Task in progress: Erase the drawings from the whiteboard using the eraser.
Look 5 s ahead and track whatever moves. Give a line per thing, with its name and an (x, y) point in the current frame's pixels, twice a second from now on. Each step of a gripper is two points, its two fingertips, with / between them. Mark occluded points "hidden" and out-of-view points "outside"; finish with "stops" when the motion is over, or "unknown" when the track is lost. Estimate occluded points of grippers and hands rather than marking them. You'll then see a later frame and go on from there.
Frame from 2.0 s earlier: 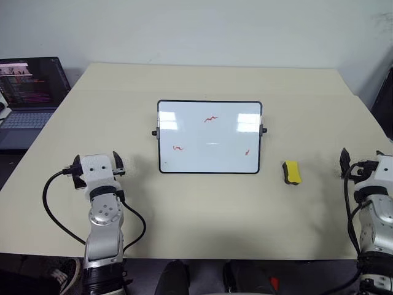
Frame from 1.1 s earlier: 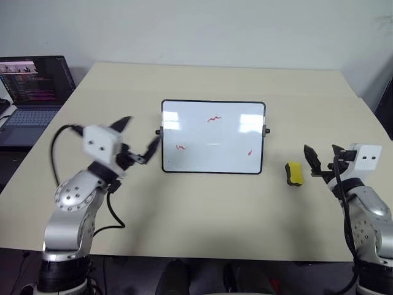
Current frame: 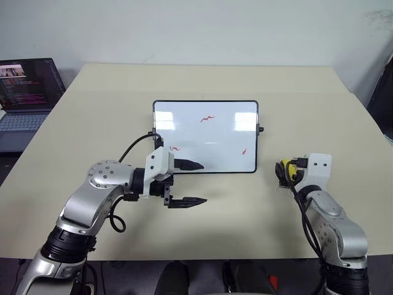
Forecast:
yellow and black eraser: (290, 172) (290, 172) (290, 172) (290, 172) (291, 172) (292, 172) (292, 172) (270, 175) (211, 158) (168, 142) hidden
left gripper: (204, 167)/(207, 200) (203, 171)/(206, 204) (203, 174)/(206, 205) (203, 175)/(207, 206) (204, 175)/(208, 206) (203, 176)/(208, 206) (203, 176)/(207, 206) (192, 177)/(200, 205) (160, 174)/(176, 198) (142, 167)/(160, 190) (147, 160)/(163, 183)
right gripper: (276, 162)/(304, 162) (280, 161)/(307, 160) (279, 163)/(305, 163) (277, 166)/(304, 165) (278, 165)/(301, 165) (281, 164)/(300, 164) (284, 163)/(299, 163) (257, 171)/(271, 165) (200, 162)/(206, 148) (159, 147)/(163, 133) (167, 157)/(170, 143)

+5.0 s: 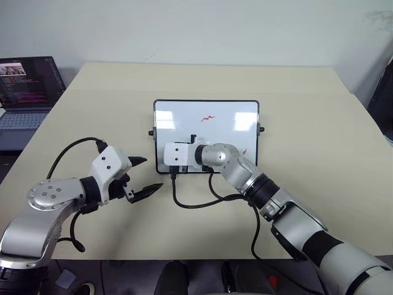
yellow and black eraser: hidden hidden hidden (192, 150) (200, 157) (203, 150) (229, 140) (230, 119) (208, 126) (208, 125) (210, 121)
left gripper: (147, 160)/(163, 183) (148, 163)/(163, 187) (151, 165)/(165, 190) (155, 165)/(167, 190) (156, 162)/(169, 187) (158, 155)/(172, 179) (159, 141)/(174, 164) (158, 132)/(176, 153) (160, 132)/(176, 154) stops
right gripper: (167, 157)/(170, 143) (173, 152)/(176, 139) (180, 154)/(183, 141) (184, 156)/(186, 142) (193, 163)/(193, 149) (194, 154)/(198, 141) (219, 141)/(231, 130) (220, 119)/(233, 109) (199, 127)/(211, 117) (200, 126)/(212, 116) (202, 121)/(213, 111)

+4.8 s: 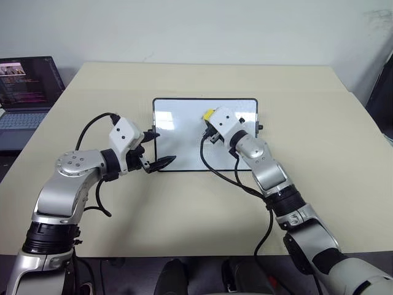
yellow and black eraser: (212, 119) (207, 123) (201, 126) (206, 122) (211, 124) (231, 136) (244, 146) (245, 150) (246, 154) (246, 154) (244, 162)
left gripper: (160, 135)/(176, 156) (160, 135)/(177, 157) (160, 136)/(177, 157) (161, 135)/(177, 157) (162, 134)/(178, 157) (169, 138)/(183, 162) (176, 143)/(188, 169) (180, 147)/(189, 173) (183, 152)/(191, 178) (185, 152)/(192, 178) (189, 153)/(196, 181)
right gripper: (204, 120)/(216, 110) (199, 123)/(210, 113) (193, 127)/(204, 117) (198, 123)/(209, 113) (203, 126)/(214, 115) (220, 136)/(233, 127) (231, 144)/(245, 136) (234, 149)/(247, 140) (237, 153)/(249, 144) (238, 154)/(250, 145) (235, 161)/(247, 153)

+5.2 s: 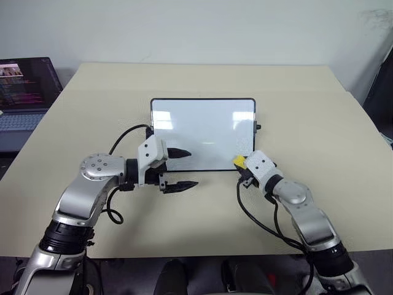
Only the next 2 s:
yellow and black eraser: (243, 165) (299, 162) (308, 168) (310, 170) (313, 171)
left gripper: (192, 154)/(198, 183) (230, 151)/(234, 183) (240, 154)/(244, 186) (200, 149)/(215, 172) (161, 146)/(188, 157)
right gripper: (235, 165)/(247, 156) (290, 155)/(306, 153) (294, 156)/(316, 154) (277, 156)/(307, 153) (262, 167)/(290, 159)

